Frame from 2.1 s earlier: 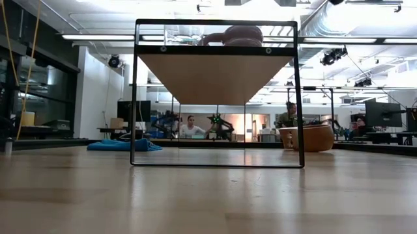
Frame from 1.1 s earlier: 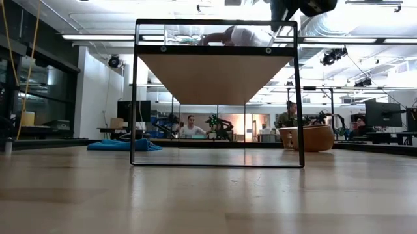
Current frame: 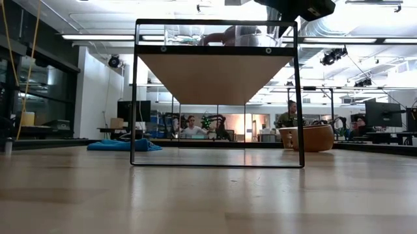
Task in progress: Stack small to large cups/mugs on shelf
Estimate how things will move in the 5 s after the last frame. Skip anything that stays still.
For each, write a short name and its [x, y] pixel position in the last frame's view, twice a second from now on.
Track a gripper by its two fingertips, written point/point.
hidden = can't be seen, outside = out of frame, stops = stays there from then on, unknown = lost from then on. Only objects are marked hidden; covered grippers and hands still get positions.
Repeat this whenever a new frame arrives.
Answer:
clear glass mug: [255, 33] [247, 37] stops
robot's left gripper: outside outside outside outside outside outside outside outside outside [186, 13]/[186, 13] [182, 25]/[182, 25]
robot's right gripper: [272, 34]/[278, 37] [254, 29]/[264, 36] [253, 32]/[263, 38] [253, 30]/[263, 36] [259, 12]/[267, 20] outside/[275, 4] outside outside [321, 13]/[321, 13] [317, 9]/[317, 9] [316, 8]/[316, 8]

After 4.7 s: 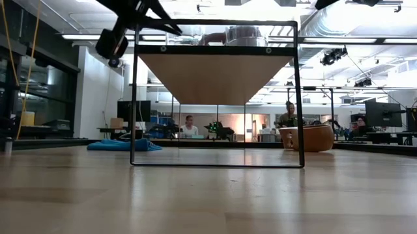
clear plastic cup: [185, 34] [182, 40] [180, 47] [179, 47] stops
orange cup: hidden hidden hidden hidden hidden hidden hidden hidden hidden [139, 126] [185, 131]
robot's left gripper: [184, 18]/[184, 18] [181, 27]/[181, 27] [182, 36]/[182, 36] outside outside outside outside outside outside outside outside
robot's right gripper: [317, 9]/[317, 9] [315, 7]/[315, 7] [315, 7]/[315, 7] [316, 6]/[316, 6] outside outside [304, 21]/[305, 23] [315, 84]/[317, 86] [318, 113]/[314, 112] [318, 110]/[315, 109] [325, 122]/[319, 120]

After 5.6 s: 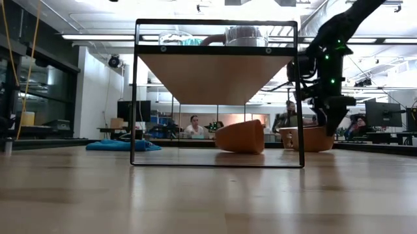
orange cup: [240, 136] [246, 137] [250, 138] [251, 137] [253, 137] [252, 137] [252, 137] [252, 137] [251, 137] hidden hidden
wooden mug with cord: [309, 138] [328, 129] [332, 92] [317, 28] hidden hidden hidden [327, 3] [339, 36] [308, 74] [263, 100]
robot's right gripper: [328, 136]/[322, 133] [337, 140]/[336, 140] [337, 96]/[337, 96] outside outside outside outside outside outside [268, 24]/[268, 24] [204, 47]/[210, 53]

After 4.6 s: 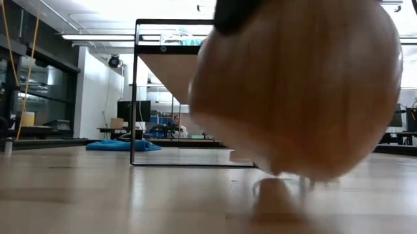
wooden mug with cord: [295, 81] [255, 104] [215, 127] [199, 136] stops
robot's right gripper: [250, 29]/[251, 29] [197, 46]/[210, 58] [166, 21]/[203, 59] outside outside outside outside outside outside outside outside

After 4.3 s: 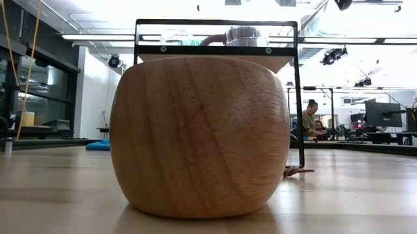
wooden mug with cord: [199, 136] [199, 136] [199, 136] [199, 136] [199, 136] [199, 136] [199, 109] hidden hidden [168, 1] [173, 5]
robot's left gripper: outside outside outside outside [128, 41]/[175, 10] [127, 82]/[175, 58] [150, 72]/[152, 70] outside outside outside outside
robot's right gripper: outside outside outside [313, 0]/[313, 0] stops

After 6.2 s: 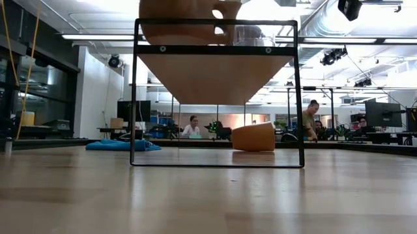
wooden mug with cord: [186, 21] [185, 26] [184, 31] [184, 35] stops
robot's left gripper: [172, 6]/[172, 6] [174, 9]/[175, 8] [175, 9]/[176, 7] [179, 8]/[182, 1] outside outside outside stops
robot's right gripper: outside outside outside outside outside outside [250, 23]/[252, 27] [229, 50]/[240, 64] [219, 56]/[229, 68] [220, 62]/[225, 67] [220, 59]/[220, 60]

